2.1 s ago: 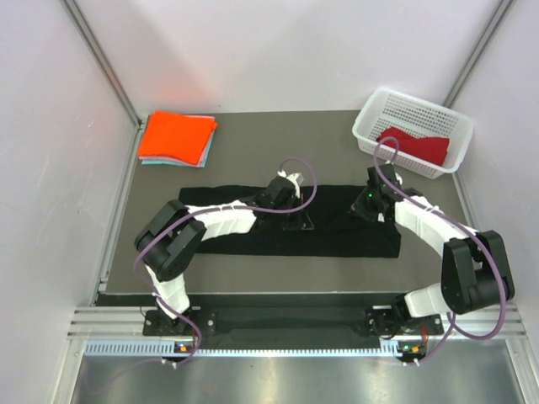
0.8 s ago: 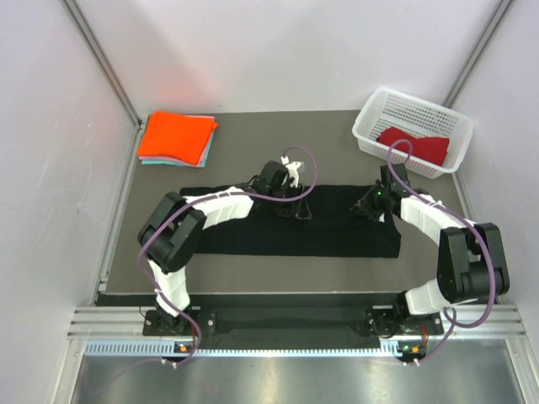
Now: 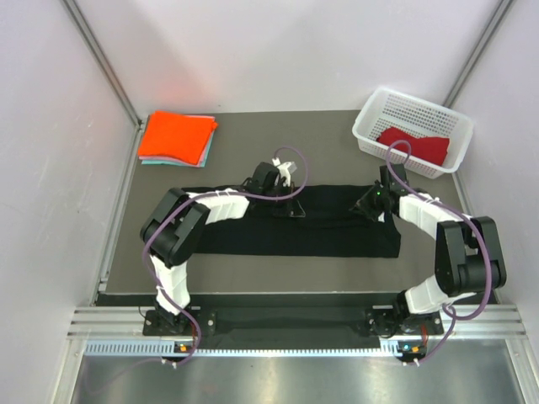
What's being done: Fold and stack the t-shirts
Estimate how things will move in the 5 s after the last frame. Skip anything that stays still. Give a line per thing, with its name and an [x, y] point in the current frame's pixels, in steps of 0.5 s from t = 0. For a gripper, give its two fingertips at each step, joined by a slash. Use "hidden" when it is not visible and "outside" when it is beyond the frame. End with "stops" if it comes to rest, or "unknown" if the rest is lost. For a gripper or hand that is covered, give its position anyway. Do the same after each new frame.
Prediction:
robot's left gripper: [304, 215]/[304, 215] [300, 217]/[303, 217] [300, 213]/[303, 213] [301, 216]/[304, 216] [302, 217]/[302, 217] [303, 214]/[303, 214] [306, 202]/[306, 202] [304, 201]/[304, 201] [298, 193]/[302, 194] [316, 204]/[319, 205] [304, 218]/[307, 218]
robot's right gripper: [352, 210]/[352, 210] [353, 207]/[357, 212] [357, 196]/[362, 200] [346, 193]/[353, 195] [340, 203]/[347, 204] [345, 202]/[345, 202] [352, 197]/[352, 197] [360, 199]/[360, 199] [361, 193]/[367, 194] [354, 199]/[358, 200] [356, 220]/[360, 221]

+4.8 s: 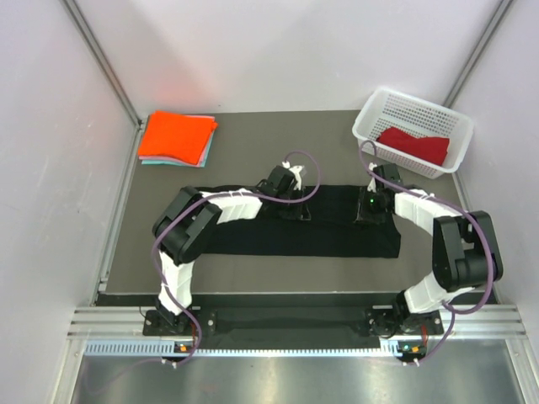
black t-shirt: [286, 221] [286, 221] [286, 221] [281, 221] [279, 221] [278, 221] [268, 218] [257, 215] [244, 215] stops
robot's left gripper: [307, 217]/[309, 218] [289, 197]/[293, 197] [206, 210]/[209, 208] [179, 213]/[181, 211] [180, 204]/[182, 202] [186, 198]/[189, 196] [179, 199]/[181, 197] [157, 204]/[159, 201] [138, 213]/[140, 210] [164, 186]/[168, 182] [207, 181]/[212, 178]
robot's right gripper: [355, 221]/[358, 222] [361, 205]/[367, 207] [370, 203]/[378, 207] [369, 190]/[380, 194] [370, 189]/[380, 192] [369, 190]/[376, 192] [372, 188]/[372, 188] [355, 172]/[358, 173] [336, 165]/[343, 168] [347, 170]/[354, 177] [331, 176]/[336, 183]

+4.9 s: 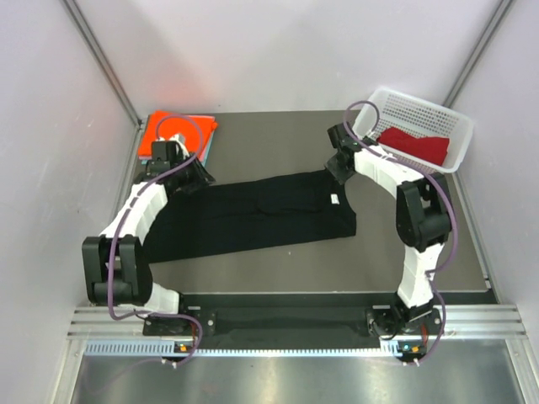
black t-shirt: [243, 215] [243, 215] [248, 204] [249, 198] stops
robot's left gripper: [209, 183]/[214, 180] [208, 187]/[213, 183] [210, 186]/[216, 183] [219, 190]/[226, 187] [236, 202]/[244, 201] [235, 221]/[240, 221] [236, 223]/[240, 223] [240, 226]/[244, 225] [248, 225]/[252, 223] [251, 222]/[255, 221] [237, 196]/[243, 195]
robot's right gripper: [330, 172]/[336, 179] [327, 174]/[332, 179] [321, 144]/[325, 148] [318, 128]/[323, 132] [330, 106]/[339, 113] [338, 179]/[343, 184] [347, 174]/[352, 179] [349, 169]/[349, 169] [341, 154]/[341, 154] [351, 158]/[353, 160] [352, 145]/[362, 153]

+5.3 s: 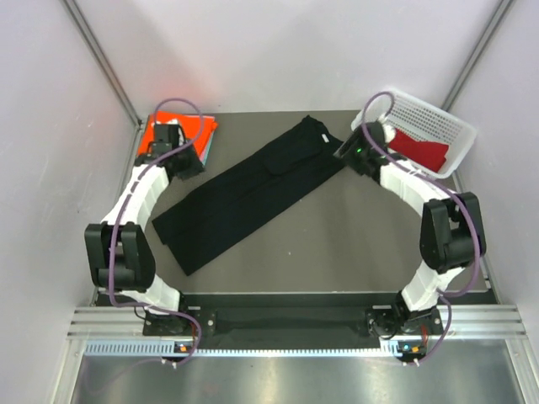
black t-shirt: [252, 194] [252, 194] [252, 194] [252, 194] [252, 194] [252, 195] [257, 198] [272, 205] [284, 210] [290, 210] [292, 210]
robot's left gripper: [200, 172]/[206, 170] [185, 131]/[191, 128] [182, 144]/[188, 141] [182, 145]/[188, 142] [180, 145]/[187, 142] [179, 145]/[186, 142] [181, 146]/[187, 143] [193, 167]/[199, 164] [226, 211]/[234, 209] [233, 239]/[242, 238] [245, 253]/[253, 251]
robot's right gripper: [336, 153]/[348, 163] [251, 225]/[262, 233] [225, 239]/[235, 247] [211, 251]/[221, 259] [209, 251]/[216, 257] [209, 253]/[211, 255] [227, 257]/[227, 257] [273, 263]/[273, 263] [303, 270]/[303, 270] [318, 266]/[318, 266] [321, 268]/[326, 269]

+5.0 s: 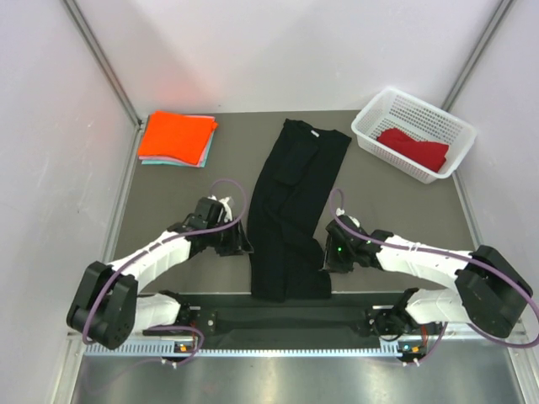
robot's left gripper: [244, 252]/[252, 250] [248, 255]/[257, 254] [245, 196]/[257, 196] [266, 154]/[276, 153] [269, 148]/[279, 147] [277, 142]/[279, 142] [277, 142]/[277, 142] [261, 140]/[261, 140] [255, 138]/[255, 138] stops
robot's right gripper: [322, 267]/[326, 268] [322, 276]/[331, 278] [326, 234]/[339, 238] [332, 174]/[344, 178] [339, 161]/[347, 164] [338, 151]/[345, 156] [335, 145]/[340, 149] [326, 138]/[335, 142] [319, 130]/[328, 134] [318, 137]/[324, 140] [317, 133]/[317, 133]

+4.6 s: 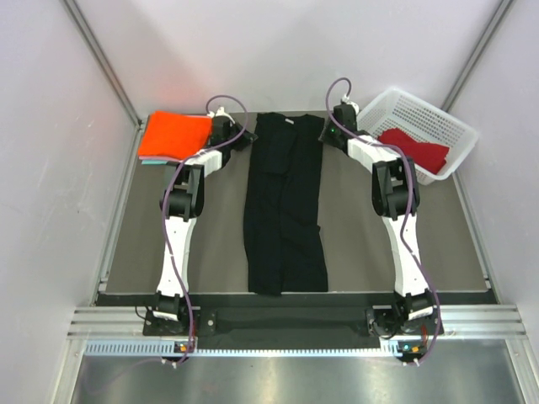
robot's left gripper: [255, 137]/[255, 137] [254, 137]/[254, 136] [233, 152]/[238, 150] [246, 226]/[253, 224] [243, 244]/[252, 243] [247, 245]/[254, 243] [250, 245]/[252, 245] [251, 235]/[254, 235] [232, 231]/[240, 229] [224, 233]/[229, 230] [225, 233]/[230, 229]
robot's right gripper: [319, 138]/[322, 139] [317, 132]/[319, 132] [321, 128]/[331, 132] [304, 221]/[317, 221] [321, 266]/[334, 268] [318, 281]/[328, 282] [323, 281]/[323, 281] [319, 273]/[319, 273] [314, 266]/[322, 267] [269, 279]/[277, 278] [269, 284]/[276, 284]

